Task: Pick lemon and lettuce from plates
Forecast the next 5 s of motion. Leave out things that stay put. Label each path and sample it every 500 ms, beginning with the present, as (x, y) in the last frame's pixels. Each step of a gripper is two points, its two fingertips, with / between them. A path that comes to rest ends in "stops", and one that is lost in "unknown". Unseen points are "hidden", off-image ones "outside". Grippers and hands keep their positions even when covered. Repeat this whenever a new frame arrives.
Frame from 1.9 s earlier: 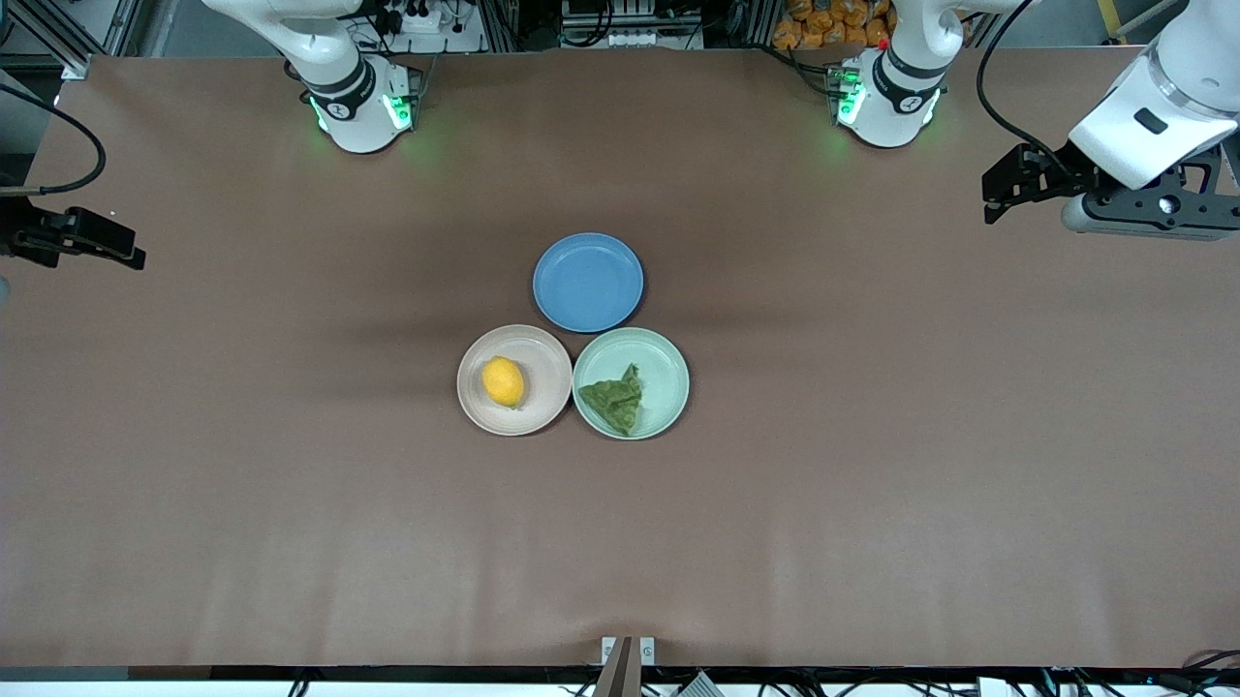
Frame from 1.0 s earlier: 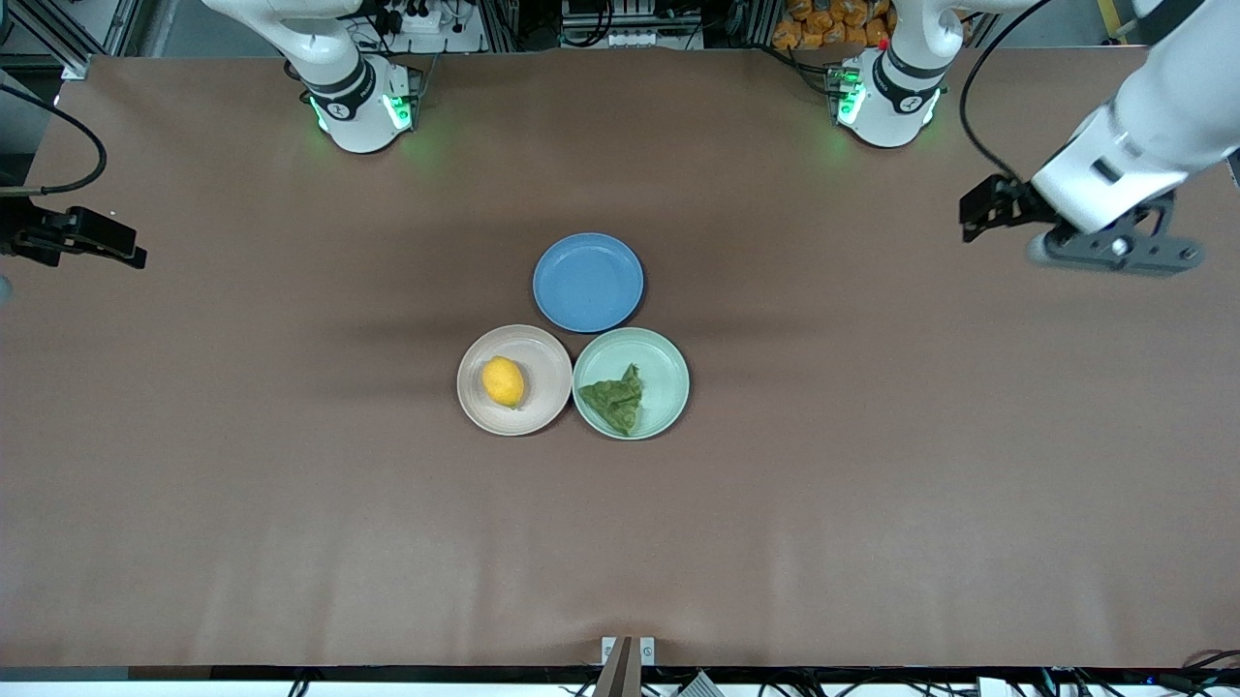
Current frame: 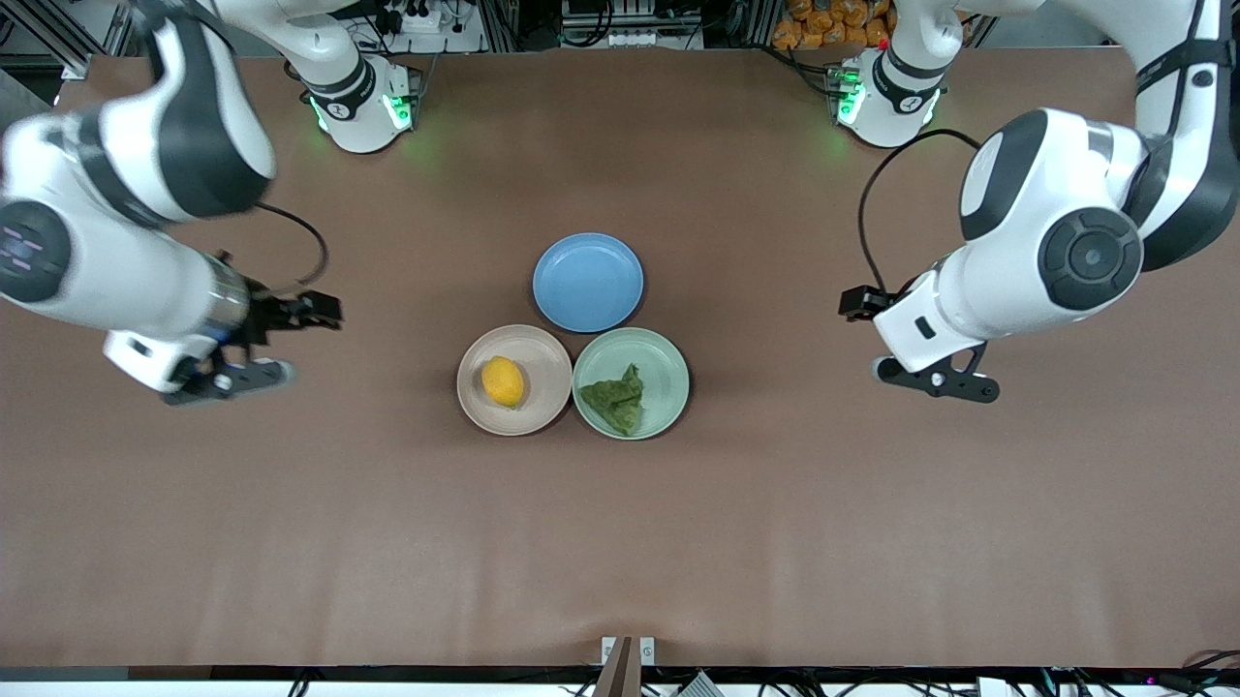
yellow lemon: (504, 381) (504, 381) (504, 381) (504, 381) (504, 381) (504, 381) (504, 381) (495, 387) (451, 399) (385, 415) (316, 419)
robot's left gripper: (851, 317)/(918, 330) (761, 367)/(823, 368) (709, 391)/(766, 381) (674, 407)/(728, 394) (636, 423)/(686, 409) (607, 422)/(654, 408) (597, 419)/(642, 404) (589, 410)/(634, 397) (601, 411)/(626, 405) (615, 410)/(618, 409) (658, 404)/(661, 403)
robot's right gripper: (268, 336)/(334, 322) (348, 372)/(408, 360) (424, 377)/(479, 367) (459, 390)/(511, 382) (478, 393)/(527, 386) (489, 387)/(535, 381) (490, 389)/(524, 384) (481, 389)/(516, 385) (453, 398)/(490, 394) (375, 426)/(416, 423) (306, 428)/(348, 422)

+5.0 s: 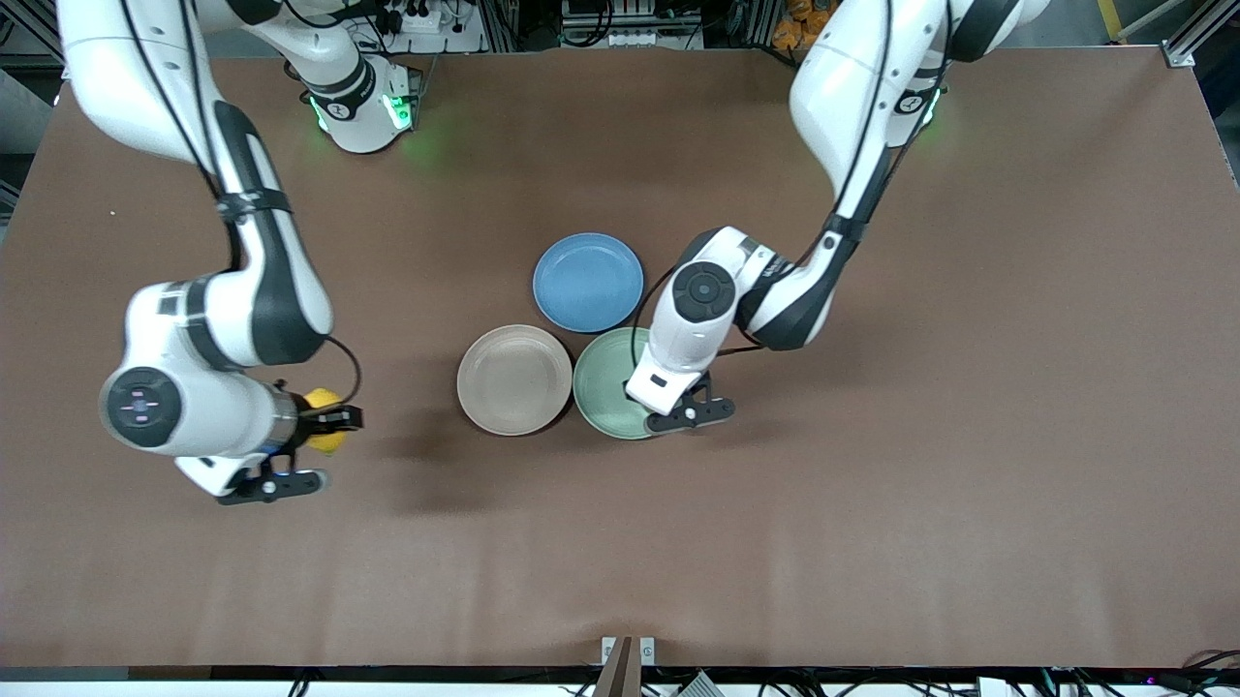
yellow lemon: (322, 420) (241, 406) (227, 404) (230, 410) (245, 410) (260, 409) stops
robot's left gripper: (654, 404)/(658, 404) (730, 399)/(734, 399) (788, 384)/(792, 384) (836, 378)/(841, 379) (829, 367)/(868, 371) (854, 377)/(912, 383) (874, 394)/(936, 400) (930, 385)/(1000, 390) (986, 328)/(1065, 331) (976, 262)/(1057, 267) (987, 249)/(1068, 254)
robot's right gripper: (312, 429)/(353, 423) (229, 415)/(272, 408) (219, 408)/(260, 402) (221, 420)/(260, 415) (237, 418)/(273, 414) (249, 413)/(284, 408) (235, 417)/(286, 410) (211, 420)/(265, 414) (193, 415)/(252, 411) (152, 389)/(218, 386) (94, 332)/(168, 330)

